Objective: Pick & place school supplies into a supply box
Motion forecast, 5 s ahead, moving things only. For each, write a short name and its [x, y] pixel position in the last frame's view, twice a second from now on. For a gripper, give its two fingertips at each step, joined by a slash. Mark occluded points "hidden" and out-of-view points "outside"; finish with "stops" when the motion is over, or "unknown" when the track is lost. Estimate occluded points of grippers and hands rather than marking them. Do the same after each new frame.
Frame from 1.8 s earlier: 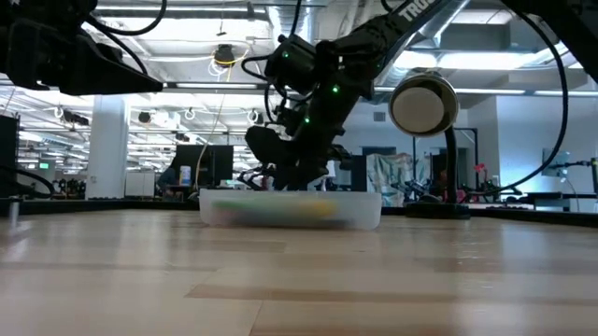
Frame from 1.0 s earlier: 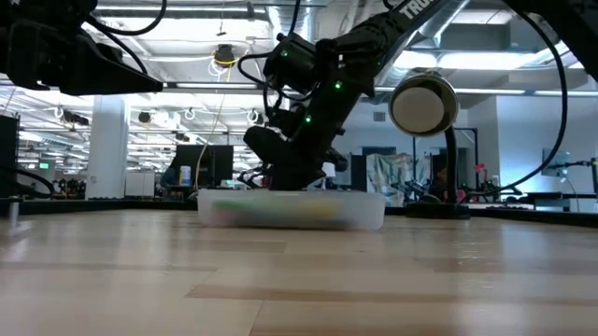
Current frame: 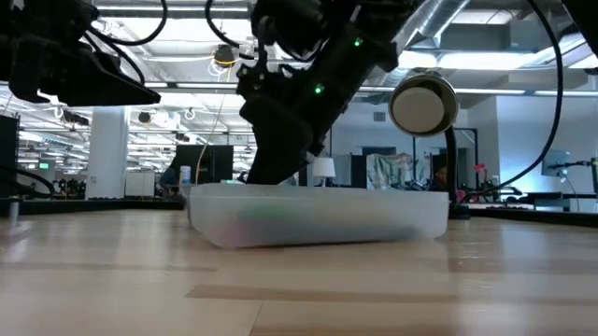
translucent supply box with gray lid: [316, 215] [311, 223] [308, 229] [308, 229] [308, 229] [306, 228] [304, 228] [304, 228] [301, 228] [276, 226] [254, 225]
robot's left gripper: [160, 97]/[154, 98] [155, 111]/[149, 114] [144, 136]/[134, 140] [135, 162]/[123, 168] [150, 185]/[139, 192] [167, 208]/[156, 215] [170, 211]/[159, 218] [169, 212]/[158, 218] [166, 214]/[154, 220] [163, 217]/[149, 222] [151, 227]/[137, 230]
robot's right gripper: [246, 199]/[252, 198] [243, 201]/[246, 198] [250, 148]/[254, 145] [408, 131]/[406, 128] [522, 183]/[514, 175] [509, 216]/[509, 205] [497, 223]/[499, 211] [494, 256]/[495, 243] [482, 245]/[483, 232] [443, 239]/[446, 226] [420, 229]/[424, 216]

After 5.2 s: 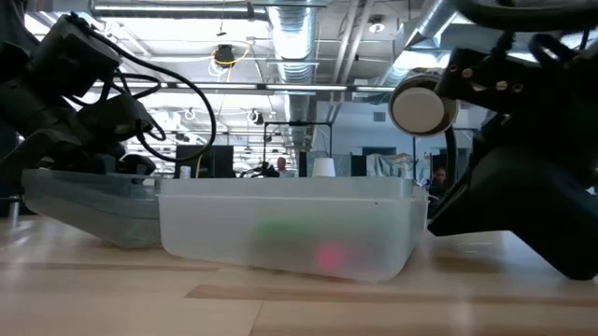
translucent supply box with gray lid: [245, 224] [245, 224] [245, 224] [251, 209] [257, 194] [268, 179] [294, 174] [306, 199] [301, 199] [300, 200] [315, 202]
robot's left gripper: [147, 228]/[133, 230] [149, 227]/[138, 229] [149, 226]/[137, 228] [155, 212]/[139, 213] [170, 176]/[149, 174] [191, 114]/[164, 110] [261, 110]/[237, 112] [300, 110]/[279, 111] [308, 108]/[292, 107] [313, 121]/[297, 121] [363, 155]/[355, 157]
robot's right gripper: [428, 236]/[433, 224] [451, 226]/[454, 213] [466, 237]/[469, 225] [452, 262]/[456, 251] [435, 255]/[438, 245] [430, 254]/[433, 245] [415, 252]/[419, 242] [421, 250]/[425, 240] [397, 243]/[402, 233] [390, 223]/[397, 214] [392, 227]/[399, 218]

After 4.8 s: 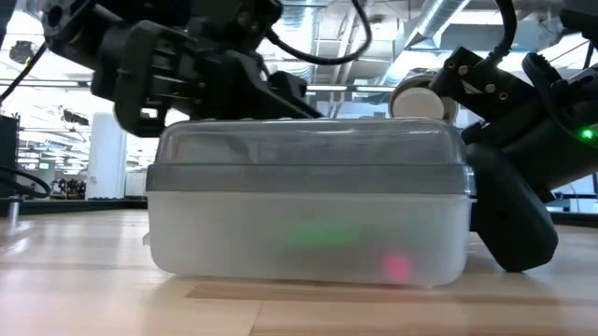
translucent supply box with gray lid: [310, 202] [322, 202] [333, 202] [345, 202] [284, 201] [250, 200] [246, 200] stops
robot's left gripper: [345, 142]/[333, 144] [360, 167]/[353, 170] [355, 181]/[353, 186] [358, 175]/[353, 180] [320, 176]/[311, 183] [301, 166]/[291, 173] [331, 117]/[320, 121] [325, 111]/[316, 116] [213, 138]/[202, 144] [178, 168]/[160, 168] [182, 175]/[167, 175]
robot's right gripper: [392, 225]/[398, 216] [399, 228]/[406, 220] [429, 186]/[432, 180] [467, 162]/[465, 158] [440, 161]/[440, 157] [431, 157]/[430, 154] [429, 158]/[428, 154] [430, 158]/[429, 154] [430, 160]/[430, 156] [416, 161]/[418, 157] [400, 137]/[400, 135]

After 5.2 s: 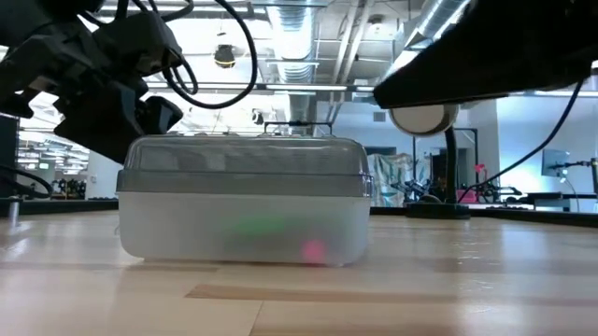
translucent supply box with gray lid: [244, 200] [244, 200] [253, 200] [260, 200] [260, 200] [269, 200] [274, 201] [280, 201] [293, 201] [300, 201] [302, 201]
robot's left gripper: [180, 177]/[165, 178] [188, 169]/[173, 168] [207, 188]/[192, 188] [217, 178]/[202, 178] [213, 183]/[198, 183] [213, 190]/[199, 191] [221, 192]/[207, 192] [222, 190]/[207, 190] [224, 190]/[211, 190] [225, 190]/[211, 190] [232, 188]/[218, 188]
robot's right gripper: [375, 105]/[377, 107] [355, 111]/[357, 113] [363, 113]/[362, 115] [366, 130]/[365, 131] [394, 164]/[391, 161] [396, 162]/[393, 159] [388, 130]/[382, 133] [380, 149]/[376, 150] [384, 159]/[383, 156] [393, 161]/[394, 157] [399, 158]/[400, 153]

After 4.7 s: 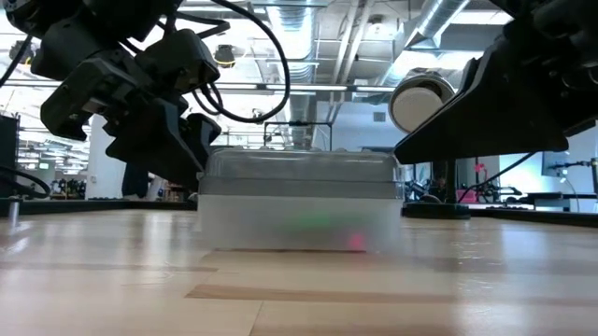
translucent supply box with gray lid: [301, 201] [304, 201] [306, 201] [307, 201] [307, 201] [307, 201] [307, 201] [342, 202] [376, 203] [373, 202] [363, 202]
robot's left gripper: [226, 190]/[212, 190] [230, 190]/[216, 191] [220, 134]/[208, 131] [291, 73]/[285, 67] [319, 127]/[316, 124] [319, 140]/[316, 136] [313, 152]/[310, 150] [315, 174]/[313, 172] [343, 194]/[342, 192] [342, 194]/[342, 192] [349, 161]/[347, 158]
robot's right gripper: [394, 160]/[395, 155] [412, 141]/[412, 137] [457, 117]/[454, 114] [456, 100]/[455, 98] [456, 100]/[455, 98] [461, 100]/[459, 98] [460, 100]/[458, 98] [461, 100]/[459, 98] [475, 96]/[471, 95] [482, 93]/[477, 92] [483, 86]/[477, 85]

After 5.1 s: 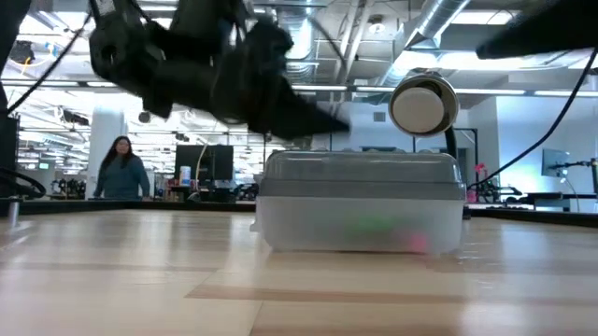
robot's left gripper: [349, 135]/[347, 131] outside [315, 10]/[322, 2] [293, 39]/[304, 36] [310, 47]/[317, 44] [301, 49]/[303, 45] [266, 52]/[266, 47] [263, 65]/[267, 59] [266, 65]/[267, 59] [266, 66]/[267, 60] [266, 71]/[266, 65]
robot's right gripper: [480, 66]/[473, 66] outside outside [501, 18]/[494, 21] [502, 10]/[496, 17] [499, 38]/[489, 44] [484, 63]/[474, 67] [473, 76]/[465, 79] stops

